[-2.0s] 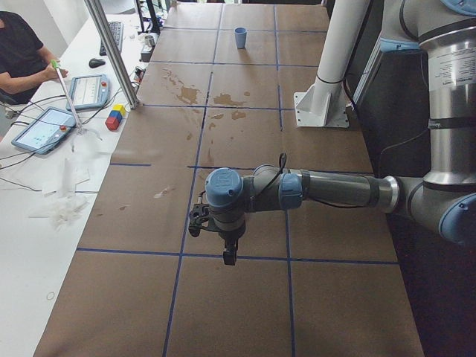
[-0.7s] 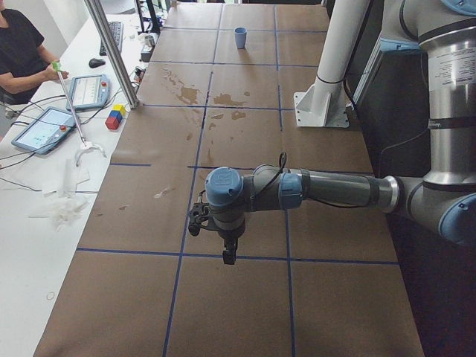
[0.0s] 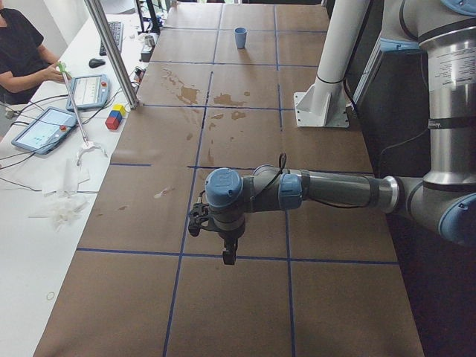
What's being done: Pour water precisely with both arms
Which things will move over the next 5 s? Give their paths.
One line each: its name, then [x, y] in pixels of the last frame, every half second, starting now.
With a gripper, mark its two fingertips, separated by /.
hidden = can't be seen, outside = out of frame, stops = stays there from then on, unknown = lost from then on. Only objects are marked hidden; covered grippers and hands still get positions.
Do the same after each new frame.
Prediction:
light green bowl: hidden hidden hidden [225, 206] [225, 206] [225, 205] [225, 204] hidden hidden hidden [236, 106]
robot's left gripper: [232, 259]/[236, 231] [225, 244]/[230, 218] [218, 229]/[221, 207] [218, 226]/[221, 205] [223, 225]/[226, 206] [226, 220]/[227, 214] [219, 206]/[220, 205] [214, 171]/[214, 171] [225, 140]/[225, 139] [234, 121]/[234, 121] [236, 114]/[236, 113]

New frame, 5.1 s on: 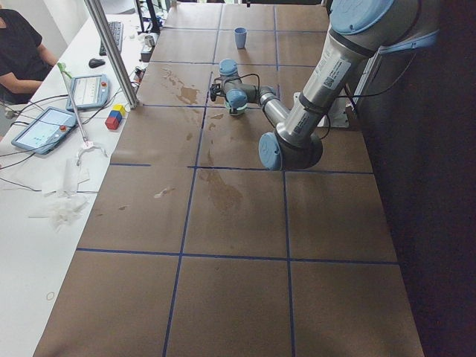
robot's left gripper: [236, 114]/[236, 113] [237, 112]/[237, 112] [236, 113]/[236, 110] [233, 110]/[235, 97] stops
robot's right gripper: [248, 7]/[244, 2] [248, 7]/[244, 2] [248, 7]/[244, 3] [246, 9]/[242, 4] [245, 17]/[241, 14] [251, 24]/[246, 20] [251, 28]/[248, 22] [251, 34]/[249, 28] [251, 39]/[249, 31] [248, 39]/[247, 31] [246, 38]/[245, 31]

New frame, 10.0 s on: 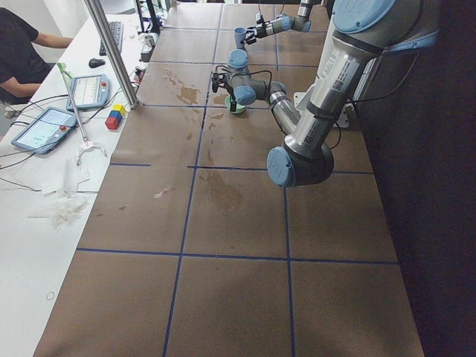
blue cup: [240, 38] [240, 38] [240, 37] [239, 37] [237, 38] [235, 39] [232, 46] [230, 54] [228, 64] [227, 71] [230, 74]
robot's left gripper: [233, 111]/[234, 95] [233, 111]/[235, 95] [233, 111]/[235, 95] [233, 111]/[234, 95] [233, 111]/[234, 95] [233, 111]/[235, 95] [233, 113]/[234, 97] [232, 117]/[233, 101] [232, 119]/[233, 104] stops
robot's right gripper: [241, 42]/[241, 34] [240, 42]/[240, 33] [239, 42]/[239, 34] [238, 42]/[238, 33] [237, 41]/[237, 33] [232, 44]/[232, 35] [229, 51]/[228, 42] [224, 62]/[221, 52] [225, 73]/[221, 63] [228, 81]/[224, 70] [233, 85]/[228, 74]

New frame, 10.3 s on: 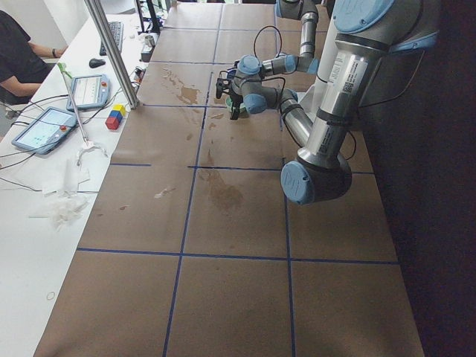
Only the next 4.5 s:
blue cup: [233, 77] [233, 77] [234, 71] [234, 66] [235, 59] [236, 50] [237, 42] [238, 35] stops
robot's right gripper: [231, 84]/[227, 70] [231, 84]/[227, 70] [230, 80]/[228, 68] [232, 73]/[230, 65] [232, 62]/[230, 55] [232, 50]/[231, 43] [234, 40]/[233, 32] stops

